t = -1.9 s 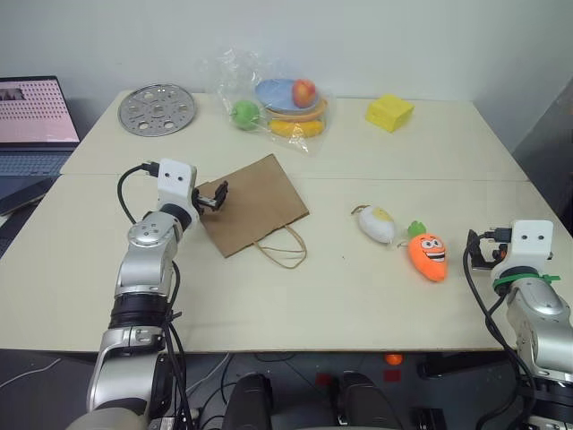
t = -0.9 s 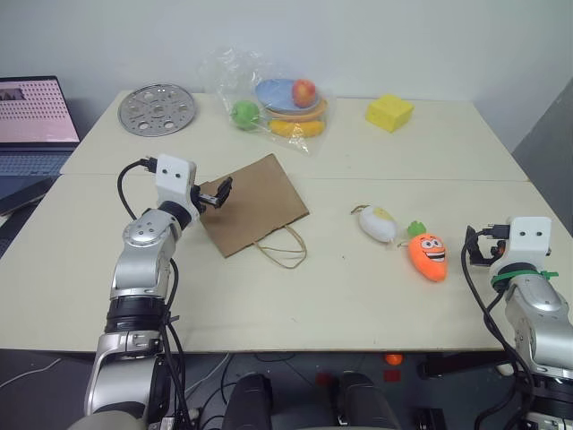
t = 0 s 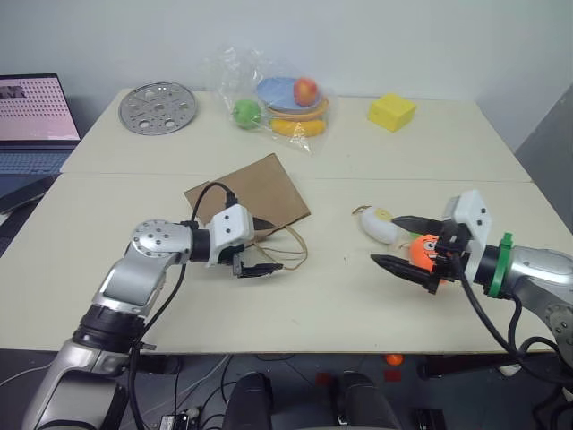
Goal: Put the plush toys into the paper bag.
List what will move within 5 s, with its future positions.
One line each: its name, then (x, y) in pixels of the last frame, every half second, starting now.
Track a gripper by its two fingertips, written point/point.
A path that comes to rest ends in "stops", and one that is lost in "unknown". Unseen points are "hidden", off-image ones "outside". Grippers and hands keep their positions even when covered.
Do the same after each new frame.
brown paper bag: (252, 205) (254, 203) (256, 201) (257, 201) (256, 205) (258, 191) (262, 177) (263, 182) (265, 181) stops
white and yellow plush toy: (377, 224) (377, 224) (377, 224) (377, 224) (377, 224) (377, 224) (377, 224) (377, 224) (377, 224) (376, 223) (359, 213)
left gripper: (275, 226)/(283, 266) (280, 213)/(285, 240) (284, 200)/(288, 214) (286, 188)/(287, 192) (279, 158)/(281, 161) (259, 95)/(261, 99) (247, 64)/(250, 68) (267, 132)/(269, 136) (276, 136)/(279, 141) (282, 140)/(285, 144) (285, 141)/(287, 146)
right gripper: (370, 256)/(391, 220) (356, 243)/(374, 216) (342, 231)/(357, 211) (324, 213)/(330, 207) (297, 223)/(302, 219) (281, 230)/(286, 227) (283, 229)/(288, 226) (286, 213)/(290, 210) (338, 217)/(359, 206) (364, 226)/(387, 211) (356, 219)/(371, 207)

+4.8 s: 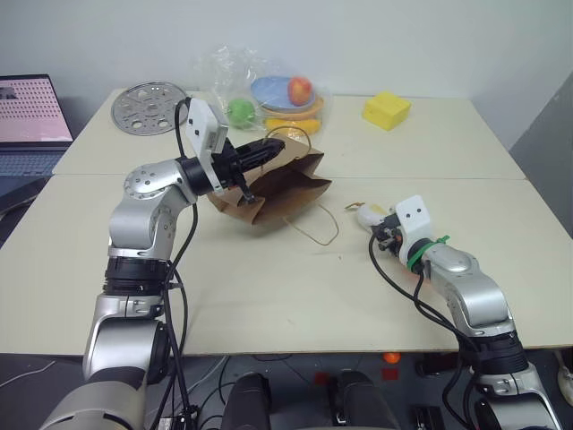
brown paper bag: (269, 181) (268, 182) (267, 180) (265, 176) (271, 191) (272, 191) (271, 188) (271, 189) (271, 191) stops
white and yellow plush toy: (375, 221) (335, 201) (311, 188) hidden hidden hidden (284, 198) (282, 201) (279, 205) (277, 207) (277, 211)
orange carrot plush toy: hidden hidden (426, 254) (426, 254) (426, 254) (426, 254) (414, 247) (385, 229) (355, 212) (324, 201) (302, 195)
left gripper: (283, 141)/(285, 145) (287, 142)/(290, 147) (289, 143)/(292, 147) (287, 142)/(290, 146) (307, 136)/(309, 140) (302, 139)/(305, 144) (295, 145)/(298, 149) (296, 148)/(299, 152) (298, 151)/(300, 156) (300, 155)/(303, 159) (305, 159)/(307, 164)
right gripper: (371, 228)/(387, 215) (334, 207)/(348, 194) (300, 191)/(311, 179) (268, 182)/(279, 172) (272, 200)/(290, 179) (320, 209)/(347, 186) (354, 213)/(384, 193) (352, 215)/(374, 200) (351, 218)/(364, 207) (331, 212)/(341, 203) (307, 203)/(317, 191)

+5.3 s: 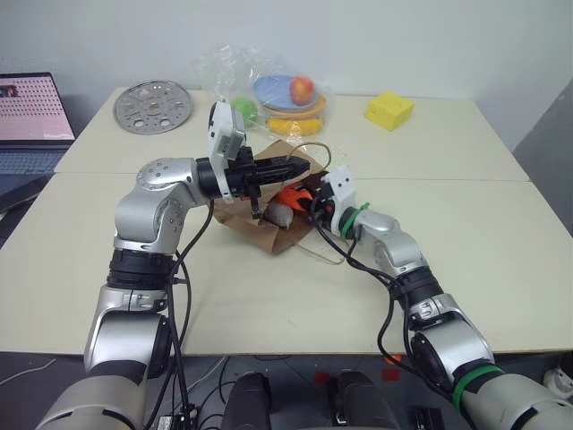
brown paper bag: (273, 197) (274, 198) (275, 199) (280, 195) (287, 189) (312, 188) (312, 187) (312, 187) (314, 185) stops
white and yellow plush toy: (278, 213) (278, 214) (279, 213) (289, 206) (306, 193) hidden hidden hidden hidden hidden hidden
orange carrot plush toy: (295, 197) (300, 200) (303, 204) (311, 195) (323, 177) (328, 173) (328, 174) (327, 174) (328, 173) (327, 173) hidden
left gripper: (308, 162)/(310, 167) (310, 163)/(312, 167) (312, 163)/(315, 167) (313, 154)/(316, 158) (315, 139)/(317, 143) (304, 117)/(306, 121) (282, 134)/(290, 146) (262, 177)/(290, 204) (283, 205)/(317, 228) (285, 207)/(317, 225) (288, 206)/(309, 217)
right gripper: (297, 202)/(309, 186) (307, 228)/(325, 207) (316, 257)/(338, 232) (339, 235)/(353, 221) (371, 198)/(375, 194) (343, 153)/(347, 149) (318, 173)/(336, 150) (343, 175)/(374, 141) (355, 191)/(383, 160) (360, 198)/(390, 168) (363, 195)/(394, 166)

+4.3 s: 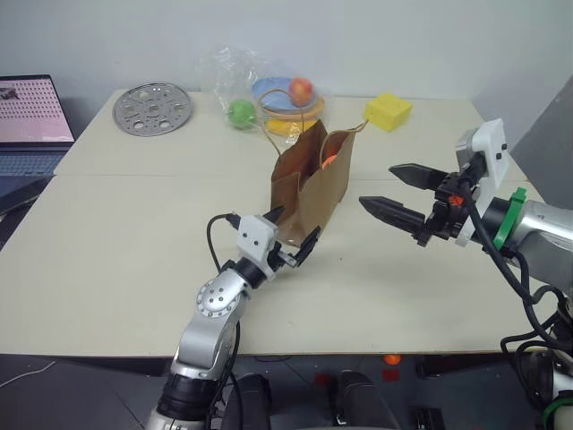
brown paper bag: (312, 184) (315, 184) (318, 184) (323, 185) (350, 197) (353, 187) (354, 191) (355, 193) (352, 193) (357, 191) (359, 206)
left gripper: (284, 207)/(320, 228) (287, 206)/(312, 220) (290, 206)/(305, 213) (294, 205)/(300, 207) (321, 194)/(325, 198) (316, 173)/(321, 178) (310, 188)/(320, 197) (309, 192)/(341, 215) (324, 197)/(334, 203) (330, 193)/(335, 196) (317, 185)/(323, 201)
right gripper: (359, 199)/(389, 168) (362, 196)/(393, 167) (364, 193)/(397, 165) (369, 193)/(403, 166) (410, 203)/(435, 162) (420, 211)/(445, 169) (408, 212)/(432, 172) (401, 211)/(425, 171) (405, 210)/(430, 171) (405, 208)/(430, 169) (411, 209)/(436, 170)

